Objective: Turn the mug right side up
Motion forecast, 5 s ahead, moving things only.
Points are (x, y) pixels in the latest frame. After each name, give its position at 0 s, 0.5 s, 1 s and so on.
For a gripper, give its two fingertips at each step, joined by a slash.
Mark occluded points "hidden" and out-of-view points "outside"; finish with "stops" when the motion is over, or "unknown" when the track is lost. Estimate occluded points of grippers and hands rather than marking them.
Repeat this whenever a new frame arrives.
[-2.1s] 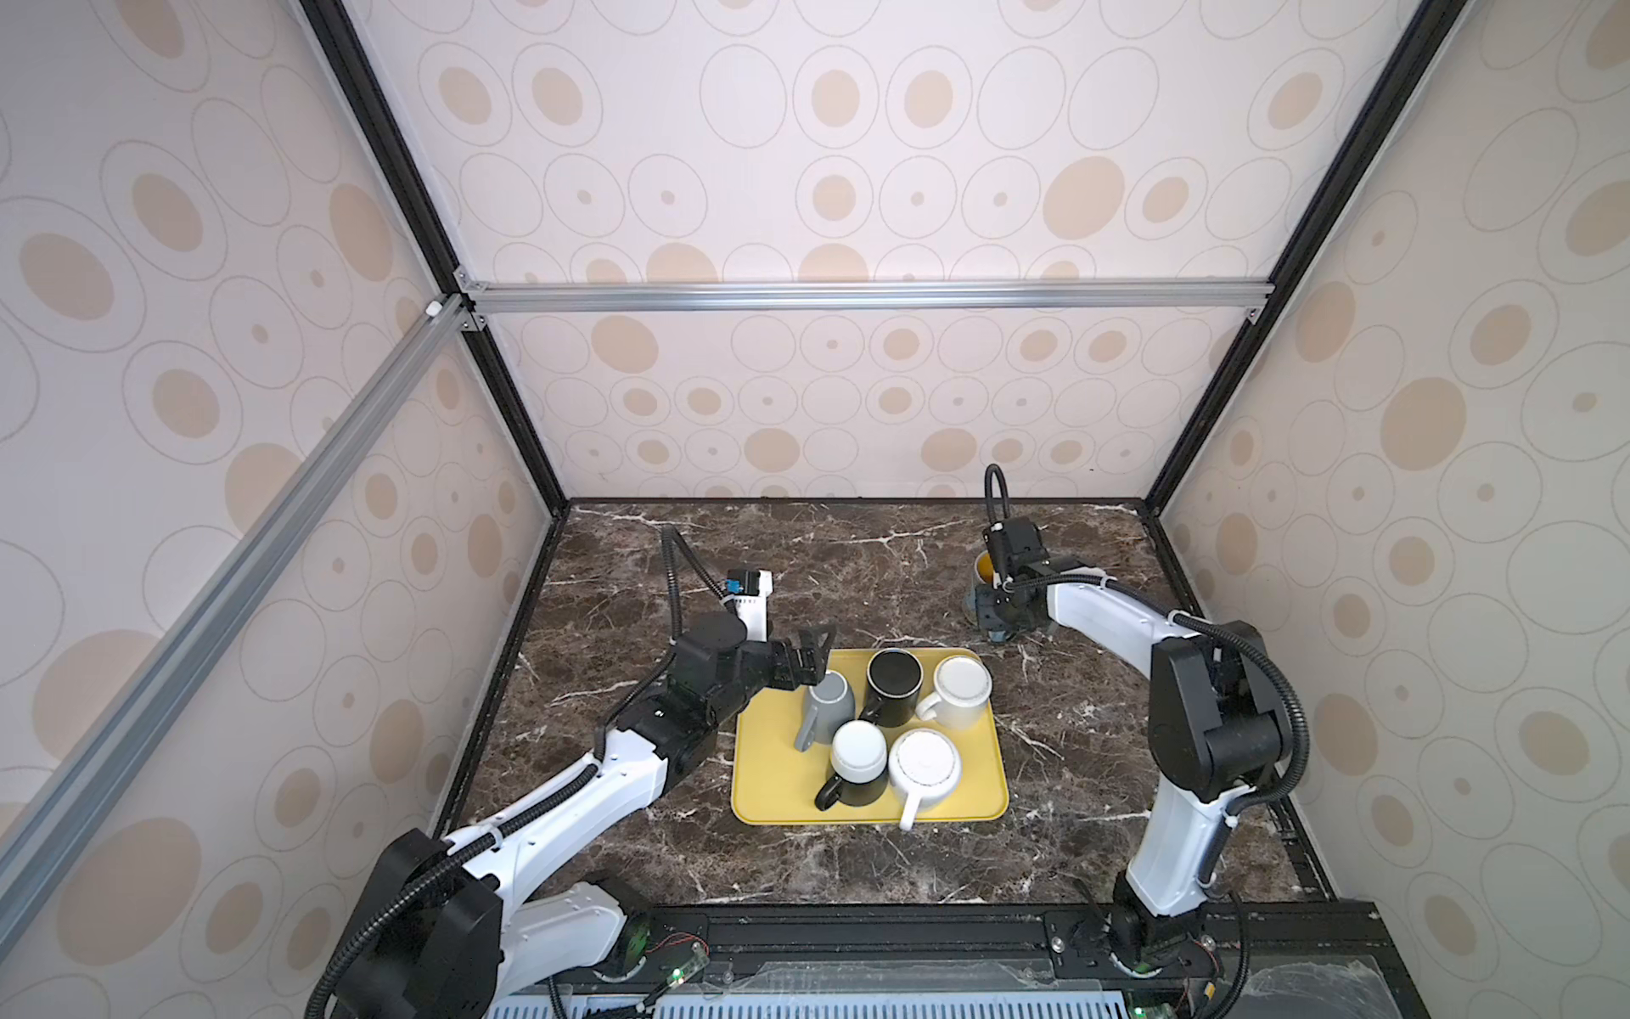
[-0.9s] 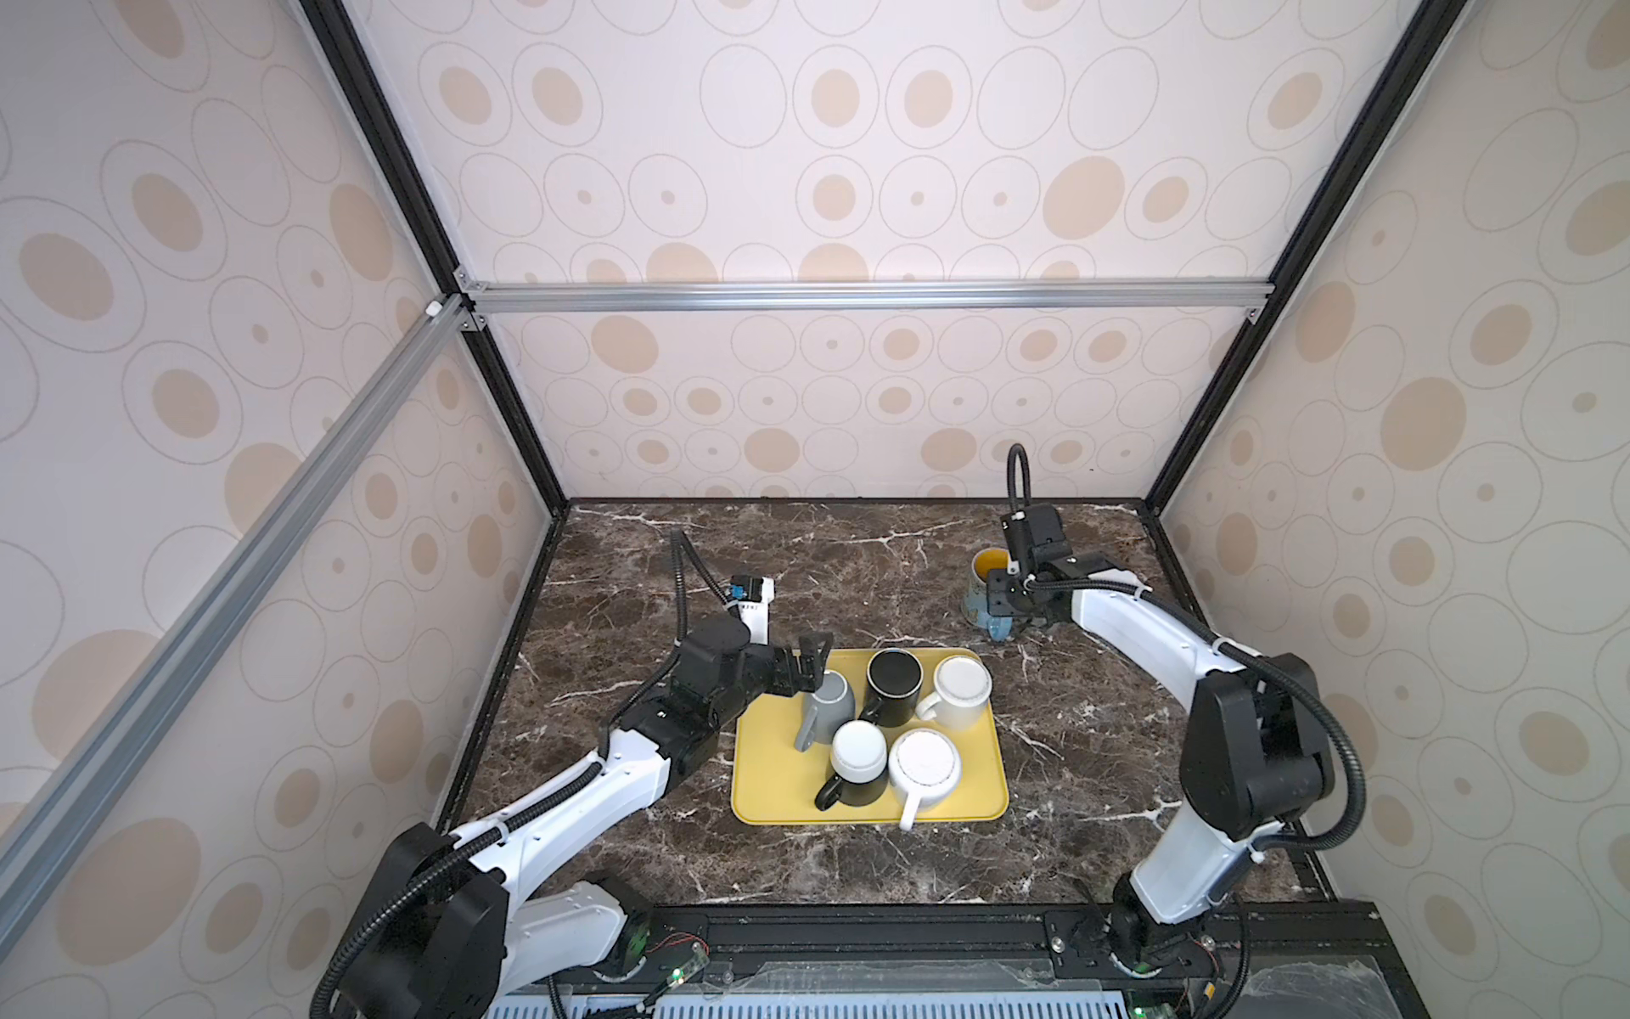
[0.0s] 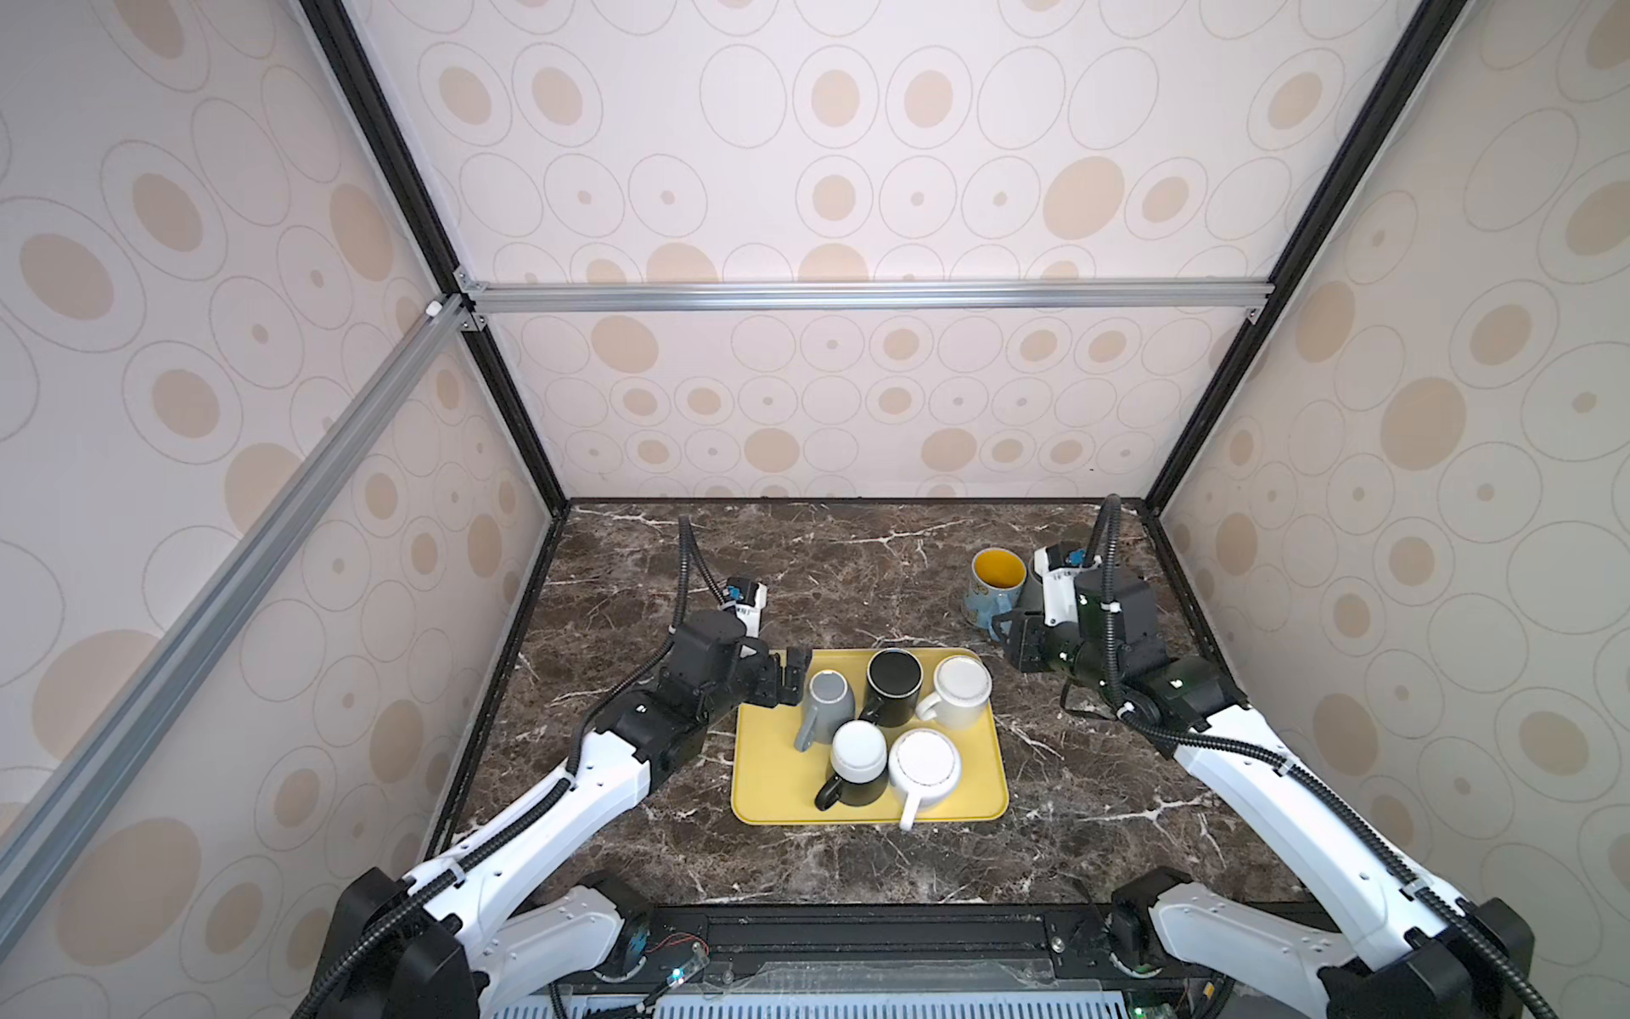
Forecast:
grey mug: (828, 706) (828, 706) (828, 706) (828, 706) (828, 706) (828, 706) (828, 706) (827, 704) (823, 691) (815, 654) (826, 600)
robot's left gripper: (746, 644)/(808, 653) (748, 668)/(803, 682) (773, 688)/(811, 702) (791, 723)/(821, 738) (793, 725)/(817, 737) (796, 718)/(820, 730) (799, 722)/(819, 732) (805, 723)/(816, 728) (802, 721)/(807, 724) (786, 670)/(793, 673) (788, 635)/(794, 637)
robot's right gripper: (993, 621)/(1017, 620) (975, 628)/(997, 627) (964, 632)/(986, 631) (963, 632)/(985, 631) (962, 632)/(984, 631) (961, 631)/(982, 630) (964, 636)/(985, 635) (964, 638)/(985, 637) (963, 640)/(984, 639) (962, 641)/(981, 640) (954, 629)/(973, 627)

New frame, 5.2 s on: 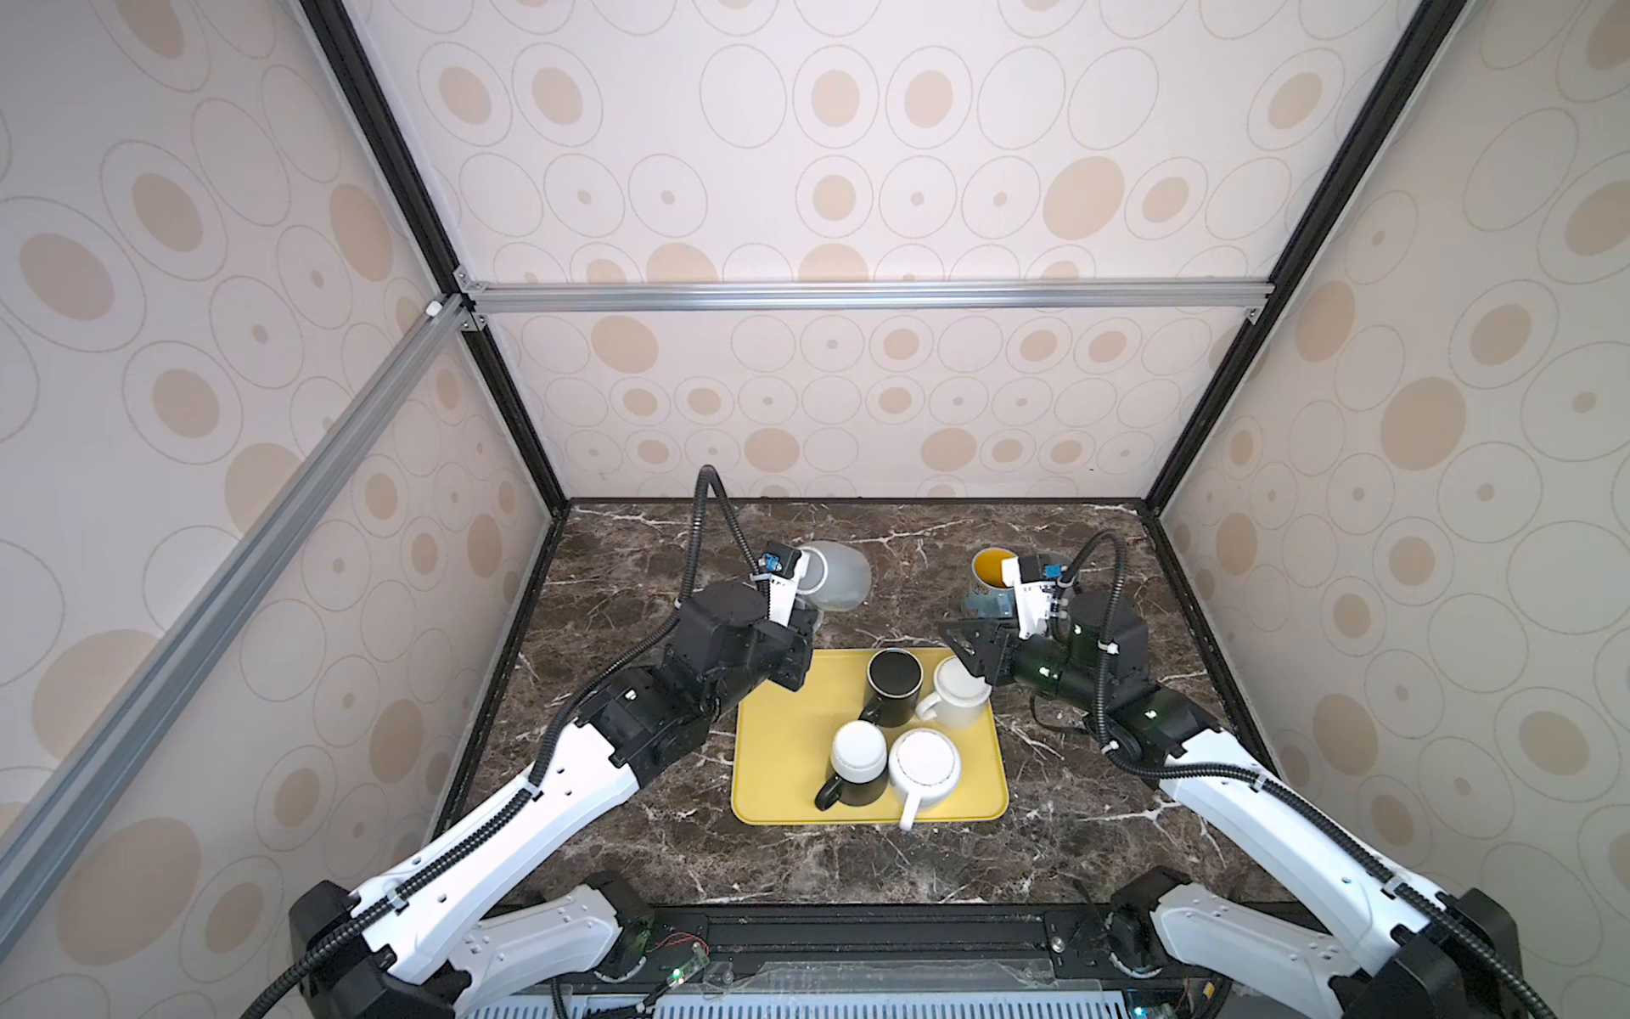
grey mug: (830, 578) (856, 545) (864, 538) (867, 539) (868, 540) (870, 542) (880, 539) (891, 533) (902, 529) (919, 532) (938, 545)
robot's left gripper: (809, 612)/(816, 615) (849, 586)/(853, 588) (869, 580)/(871, 582) (873, 587)/(874, 589) (877, 589)/(878, 591) (873, 580)/(884, 590) (839, 576)/(886, 596) (801, 590)/(858, 610) (784, 607)/(843, 626) stops
robot's right gripper: (940, 628)/(956, 626) (930, 614)/(937, 611) (913, 612)/(913, 604) (894, 598)/(895, 591) (884, 590)/(885, 586) (886, 589)/(886, 587) (893, 594)/(895, 593) (912, 574)/(916, 572) (911, 561)/(918, 560) (928, 565)/(935, 563) (946, 573)/(954, 572)

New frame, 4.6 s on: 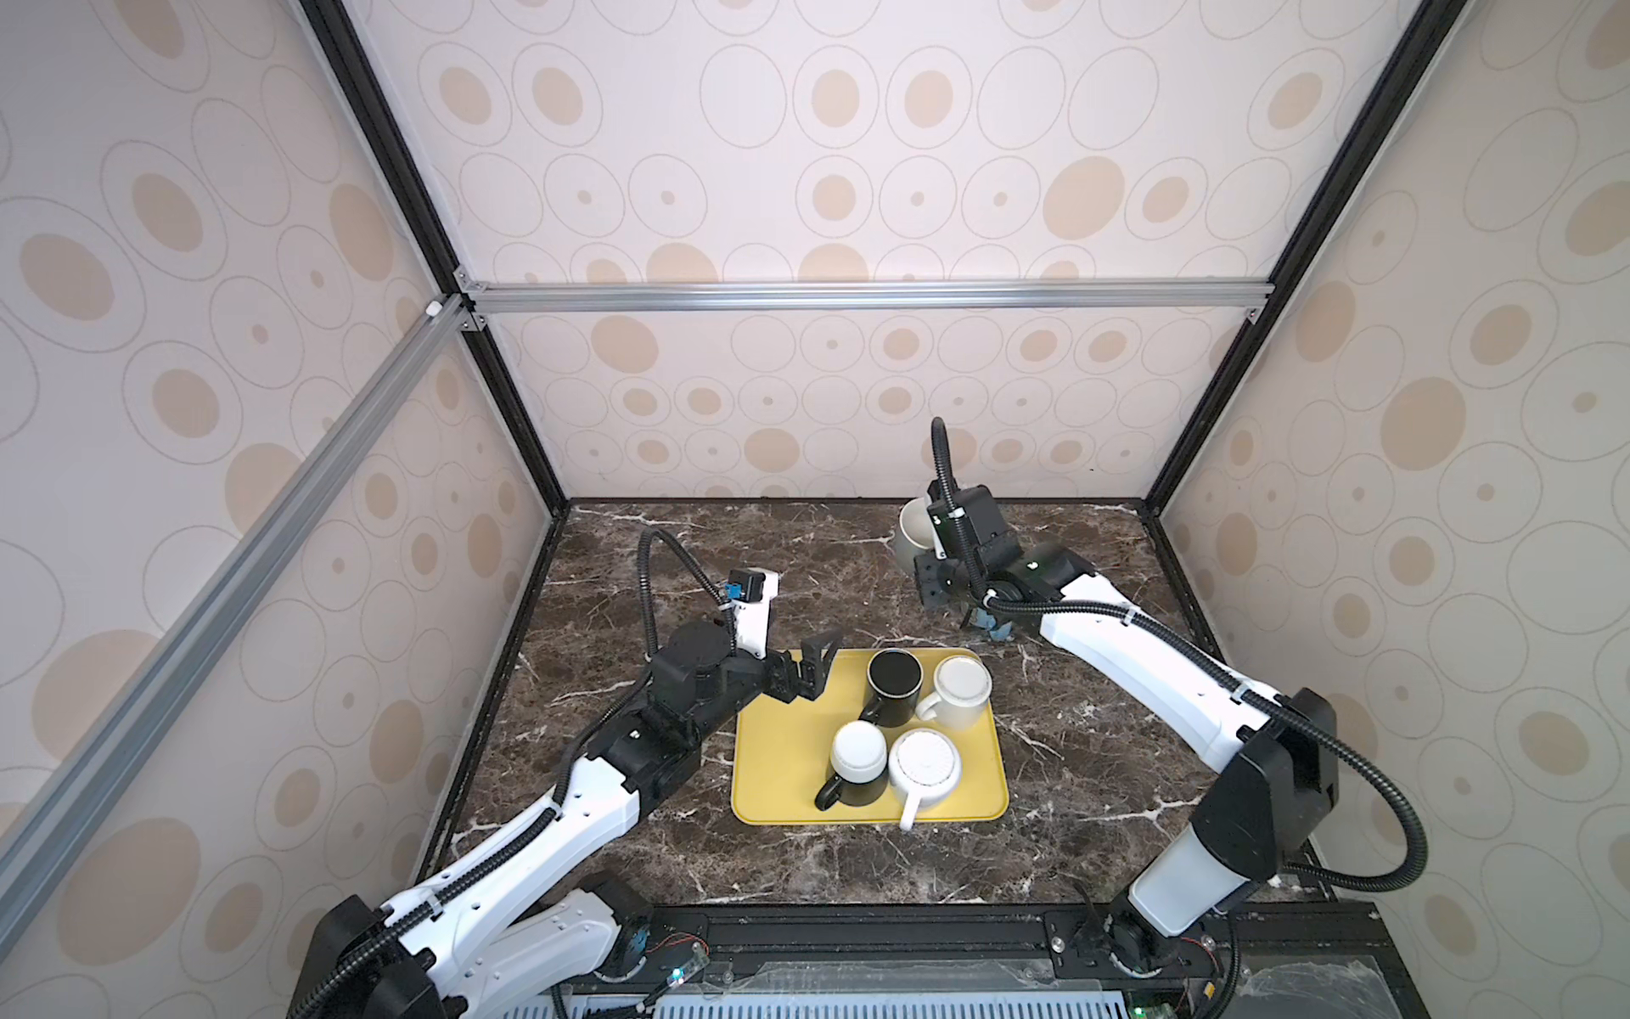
grey mug: (922, 535) (942, 548) (940, 571) (940, 583) stops
robot's left gripper: (781, 615)/(839, 633) (778, 617)/(835, 635) (777, 618)/(833, 635) (773, 623)/(830, 640) (771, 624)/(827, 640) (769, 624)/(825, 640) (763, 628)/(820, 644) (761, 632)/(817, 646) (745, 641)/(803, 647) (747, 668)/(804, 672) (755, 684)/(808, 692)
robot's right gripper: (932, 566)/(939, 565) (945, 576)/(952, 575) (940, 597)/(947, 596) (938, 608)/(945, 607) (942, 608)/(948, 608) (943, 613)/(949, 613) (943, 613)/(950, 613) (933, 610)/(957, 610) (942, 595)/(974, 595) (897, 637)/(931, 625) (902, 647)/(937, 636)

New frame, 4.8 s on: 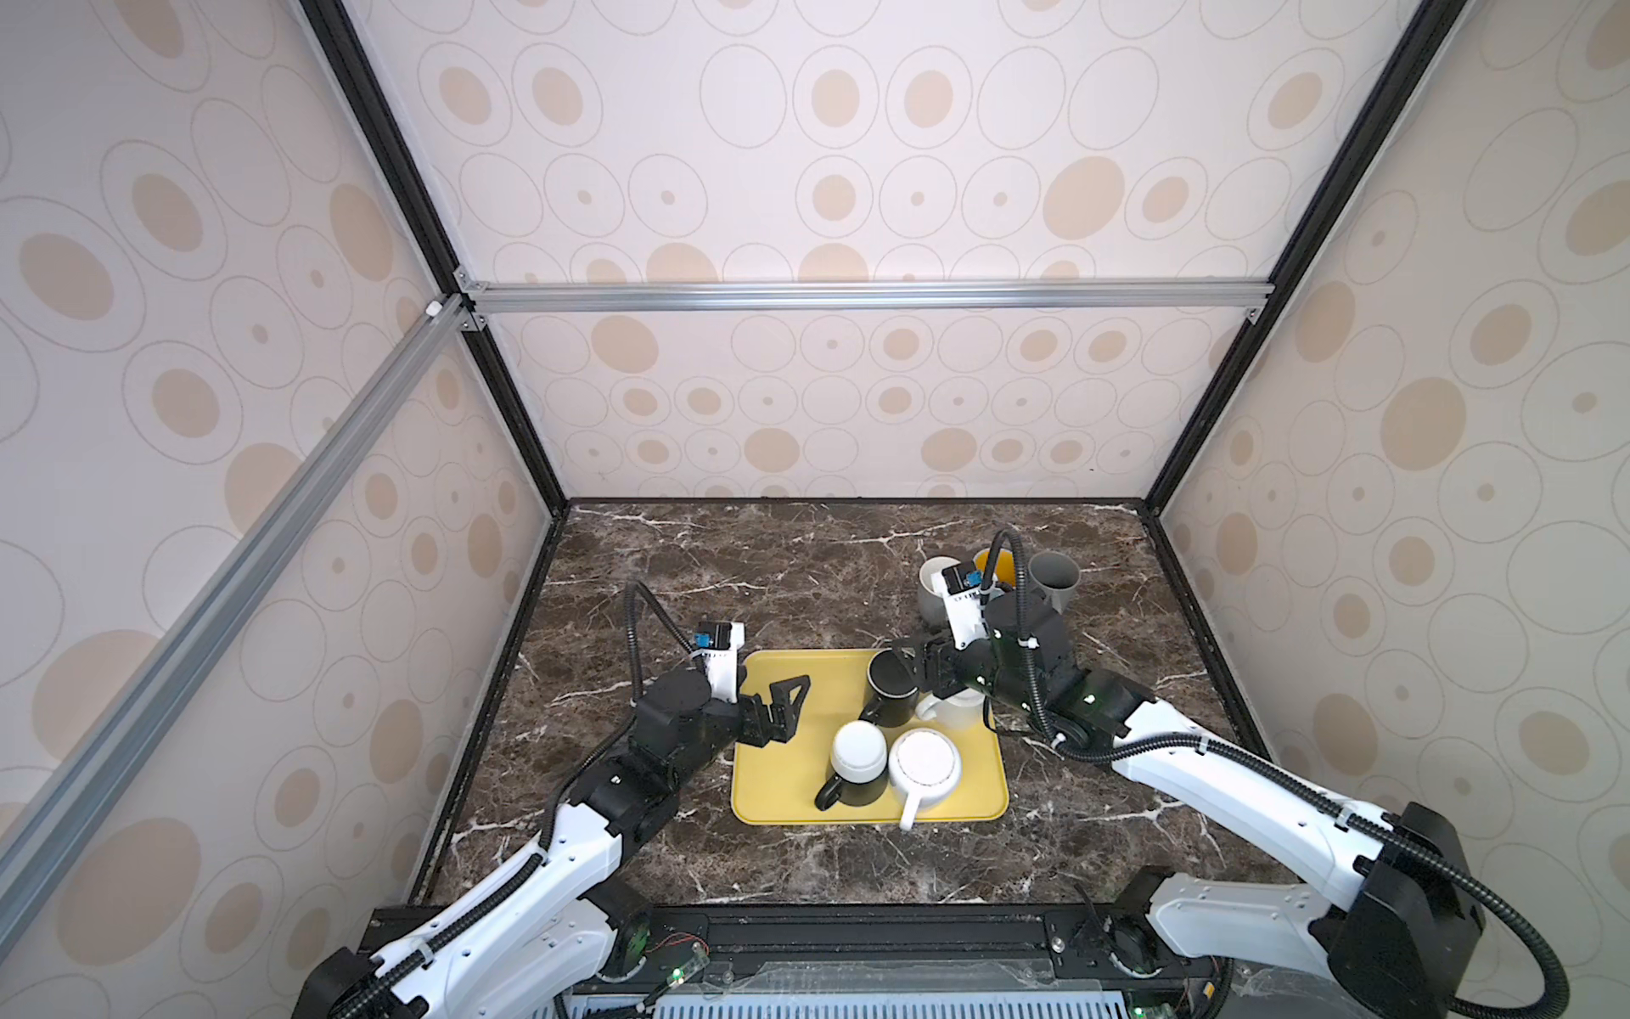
robot's left gripper: (751, 674)/(806, 680) (781, 715)/(835, 731) (794, 709)/(847, 735) (801, 727)/(849, 760) (821, 751)/(854, 779) (827, 774)/(860, 804) (827, 782)/(852, 803) (827, 782)/(842, 794) (829, 783)/(839, 790) (829, 782)/(836, 788) (814, 782)/(821, 787)
robot's right gripper: (896, 644)/(929, 630) (907, 649)/(942, 640) (922, 640)/(959, 632) (932, 643)/(969, 636) stops

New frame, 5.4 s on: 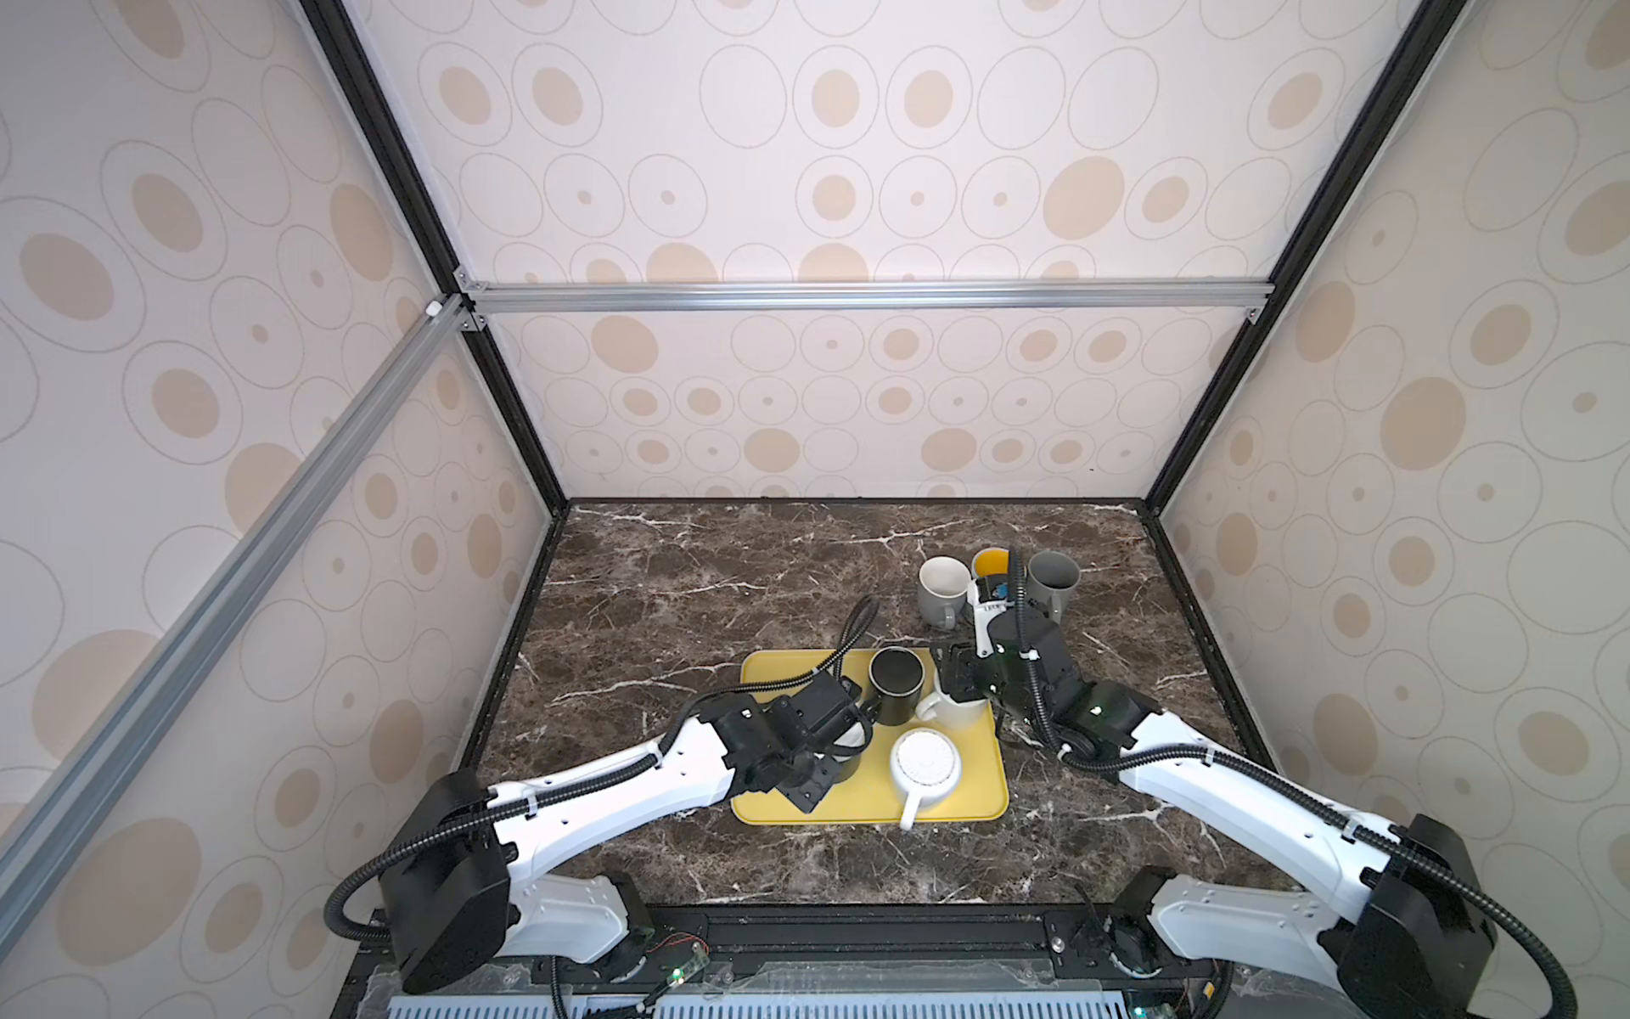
black mug with white base: (840, 736) (828, 690) (840, 606) (863, 599) (854, 586) stops
robot's left gripper: (807, 766)/(814, 772) (804, 723)/(812, 728) (828, 647)/(836, 652) (858, 640)/(865, 645) (860, 627)/(864, 632) (871, 631)/(873, 635) (877, 631)/(879, 635) (881, 631)/(883, 636) (882, 632)/(883, 636) (883, 631)/(885, 635) (867, 621)/(884, 650)
robot's right gripper: (934, 646)/(969, 641) (937, 643)/(971, 638) (935, 635)/(963, 627) (923, 648)/(937, 628) (933, 658)/(934, 632) (911, 649)/(909, 634) (902, 635)/(900, 624) (896, 628)/(893, 620) (893, 629)/(889, 622) stops

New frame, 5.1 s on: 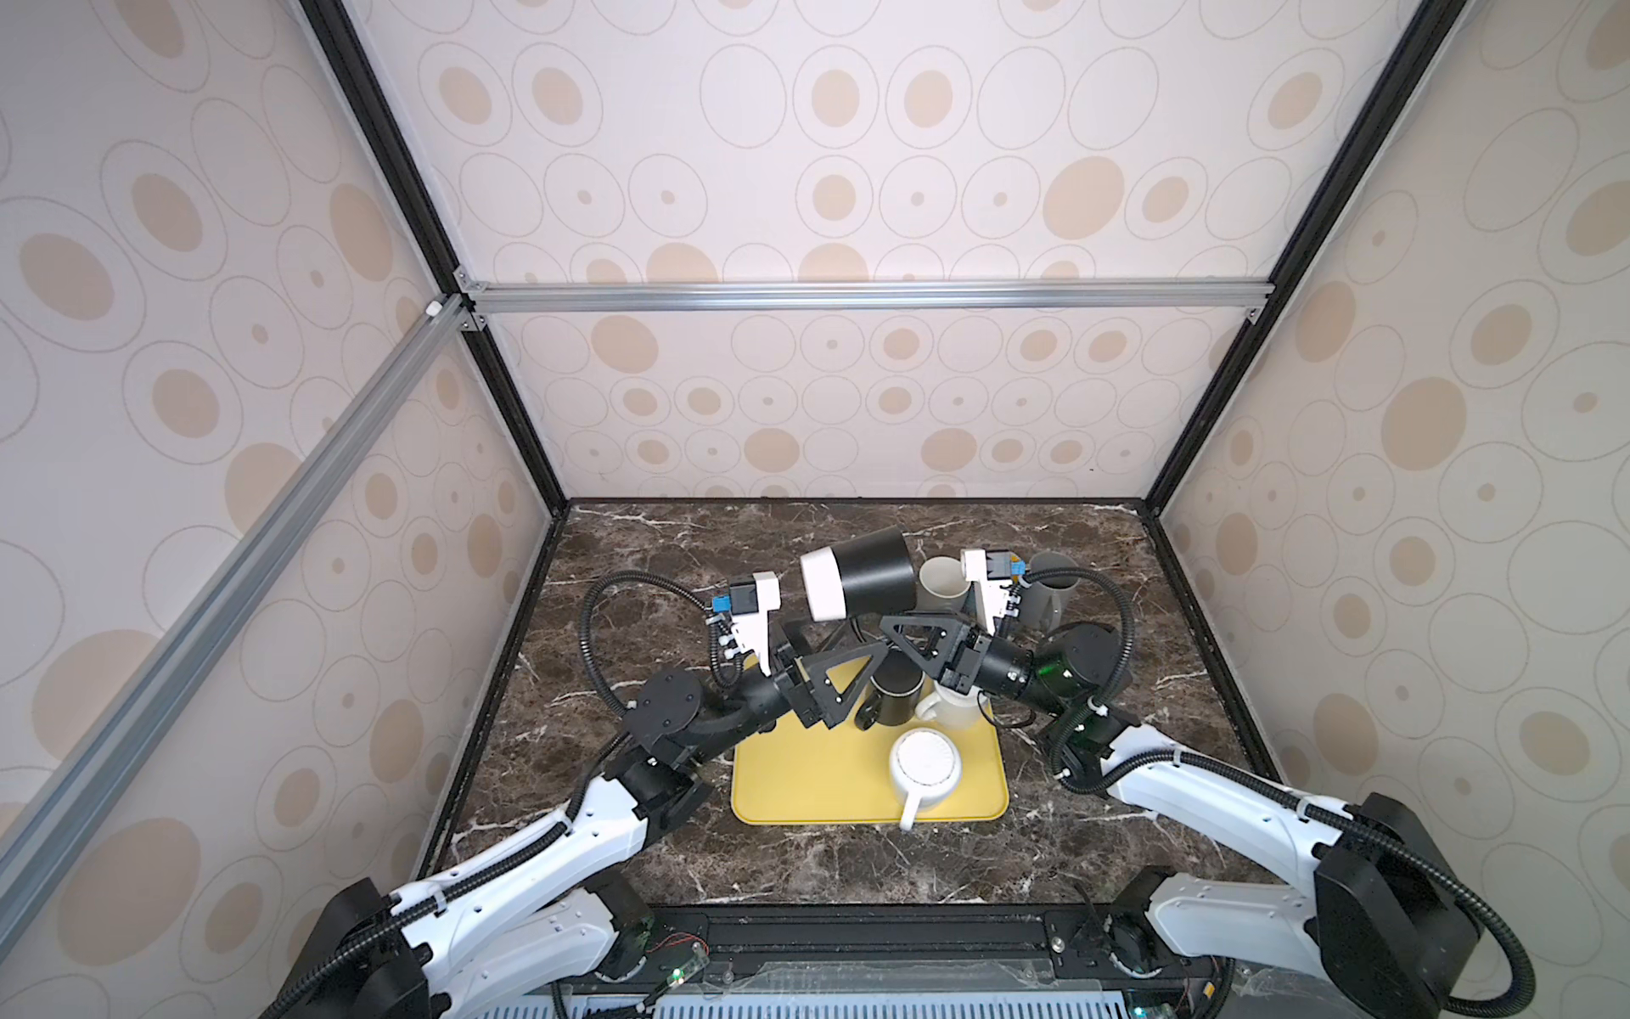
robot's left gripper: (857, 618)/(880, 647) (769, 618)/(824, 623) (748, 624)/(806, 631) (742, 629)/(801, 636) (742, 630)/(802, 638) (742, 632)/(801, 639) (741, 633)/(800, 641) stops
robot's right gripper: (882, 624)/(881, 622) (887, 597)/(890, 596) (897, 580)/(903, 580) (895, 592)/(902, 592) (896, 598)/(903, 597) (896, 605)/(903, 604) (894, 607)/(901, 606) (895, 610)/(901, 609) (893, 611)/(901, 610) (882, 609)/(906, 607) (901, 593)/(927, 591)

